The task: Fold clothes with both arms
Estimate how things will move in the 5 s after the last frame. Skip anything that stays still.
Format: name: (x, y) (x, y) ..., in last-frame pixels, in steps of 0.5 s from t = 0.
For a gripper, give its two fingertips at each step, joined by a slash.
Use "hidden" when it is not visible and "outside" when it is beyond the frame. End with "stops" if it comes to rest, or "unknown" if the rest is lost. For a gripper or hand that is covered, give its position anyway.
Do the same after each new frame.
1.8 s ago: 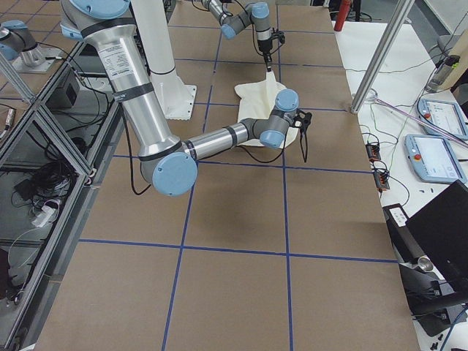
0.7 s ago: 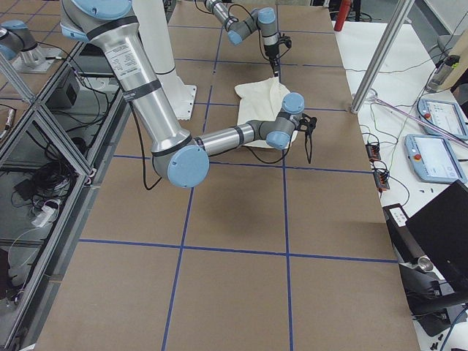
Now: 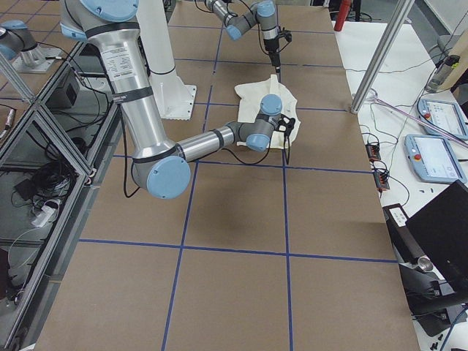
cream shirt: (268, 113) (268, 113) (268, 113) (268, 113) (267, 114) (263, 115) (235, 128) (231, 129) (229, 129) stops
robot's left gripper: (274, 65)/(277, 72) (274, 64)/(277, 70) (273, 64)/(277, 70) (273, 64)/(277, 70) (273, 64)/(277, 70) (273, 64)/(277, 70) (273, 64)/(276, 71) (271, 65)/(275, 72) (242, 80)/(247, 85) (217, 89)/(224, 95) (216, 91)/(222, 96)
robot's right gripper: (262, 129)/(255, 145) (246, 135)/(239, 151) (241, 135)/(235, 150) (240, 138)/(237, 147) (240, 142)/(239, 143) (225, 138)/(225, 138) (186, 142)/(186, 142) (179, 136)/(176, 143) (204, 119)/(198, 136) (215, 113)/(210, 131) (218, 112)/(213, 130)

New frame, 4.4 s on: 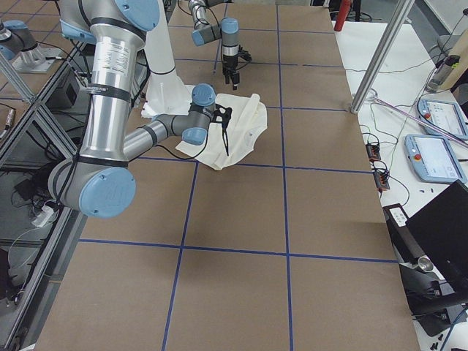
cream shirt: (227, 129) (227, 129) (227, 129) (227, 129) (227, 129) (228, 128) (229, 127) (240, 121) (251, 116) (260, 112) (266, 110)
robot's left gripper: (219, 88)/(226, 94) (215, 91)/(222, 96) (217, 92)/(223, 97) (217, 94)/(222, 97) (219, 96)/(219, 96) (222, 94)/(222, 94) (235, 89)/(235, 89) (252, 83)/(252, 83) (281, 88)/(281, 88) (299, 92)/(299, 92) (307, 90)/(307, 90)
robot's right gripper: (214, 114)/(209, 132) (218, 112)/(213, 129) (219, 113)/(214, 130) (219, 113)/(214, 131) (220, 113)/(214, 131) (220, 113)/(215, 131) (221, 115)/(215, 132) (222, 116)/(216, 134) (224, 118)/(218, 136) (226, 120)/(220, 138) (228, 121)/(222, 139)

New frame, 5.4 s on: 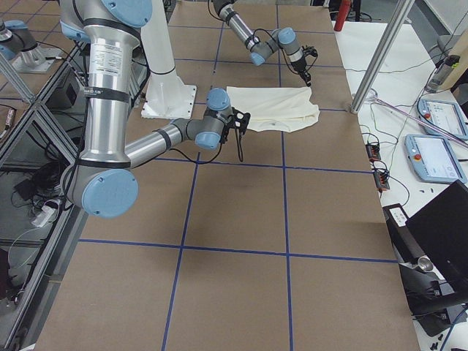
robot's left gripper: (309, 86)/(309, 86) (296, 72)/(300, 78) (282, 59)/(285, 65) (273, 56)/(276, 62) (272, 58)/(275, 64) (271, 59)/(274, 65) (271, 59)/(273, 65) stops
robot's right gripper: (232, 122)/(226, 140) (241, 117)/(235, 133) (241, 104)/(238, 117) (233, 105)/(233, 115) (231, 109)/(232, 118) (231, 112)/(232, 121) (230, 115)/(232, 123) (232, 116)/(234, 124) (235, 122)/(237, 129) (235, 131)/(237, 139) (248, 119)/(250, 128)

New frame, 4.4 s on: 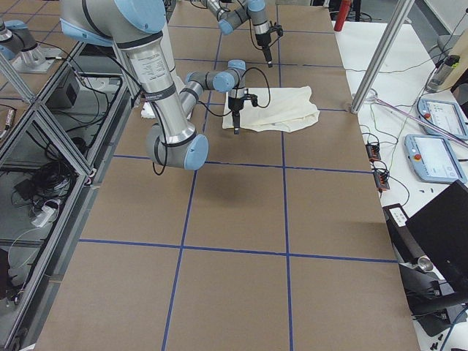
robot's left gripper: (268, 62)/(270, 68) (268, 61)/(270, 67) (268, 61)/(270, 67) (265, 56)/(267, 61) (261, 50)/(262, 56) (261, 50)/(261, 55) (261, 51)/(261, 56) (259, 51)/(260, 56) (240, 66)/(244, 70) (226, 76)/(232, 81) (228, 85)/(234, 91)
robot's right gripper: (235, 131)/(236, 139) (244, 122)/(247, 131) (266, 114)/(269, 122) (281, 114)/(285, 122) (284, 115)/(288, 123) (288, 117)/(292, 126) (307, 131)/(312, 141) (312, 123)/(317, 134) (290, 114)/(294, 127) (265, 111)/(266, 125) (258, 107)/(258, 122)

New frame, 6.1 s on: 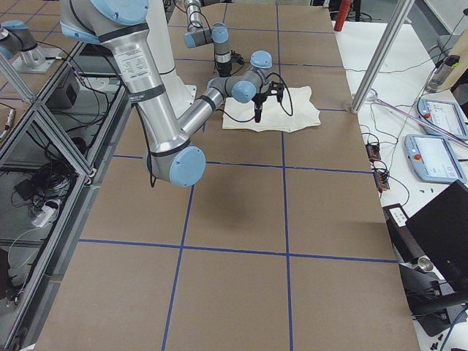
robot's right gripper: (258, 107)/(257, 122) (257, 107)/(255, 121) (249, 104)/(243, 118) (235, 110)/(227, 121) (228, 111)/(220, 122) (231, 112)/(221, 121) (232, 113)/(221, 123) (230, 115)/(222, 122) (230, 113)/(225, 117) (228, 115)/(228, 116) (231, 113)/(225, 118)

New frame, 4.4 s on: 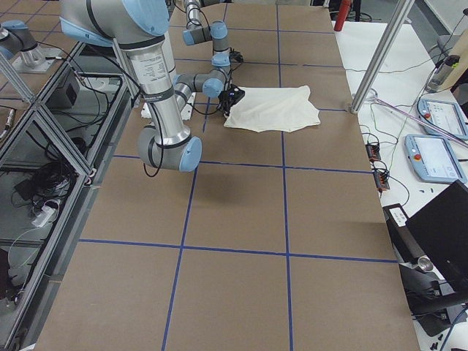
cream shirt: (270, 109) (270, 109) (270, 109) (270, 109) (270, 109) (270, 109) (270, 109) (262, 108) (254, 106) (246, 105) (251, 105)
robot's left gripper: (227, 90)/(228, 91) (227, 90)/(228, 91) (227, 90)/(228, 90) (227, 90)/(227, 91) (227, 91)/(227, 91) (227, 91)/(227, 91) (226, 91)/(226, 91) (223, 87)/(223, 87) (206, 80)/(206, 81) (202, 77)/(202, 78) (219, 72)/(219, 72)
robot's right gripper: (228, 115)/(228, 116) (230, 113)/(226, 118) (233, 111)/(223, 120) (233, 112)/(223, 121) (232, 114)/(224, 121) (230, 116)/(225, 120) (228, 116)/(228, 116) (226, 111)/(225, 111) (206, 104)/(206, 104) (207, 101)/(207, 101) (232, 94)/(231, 94)

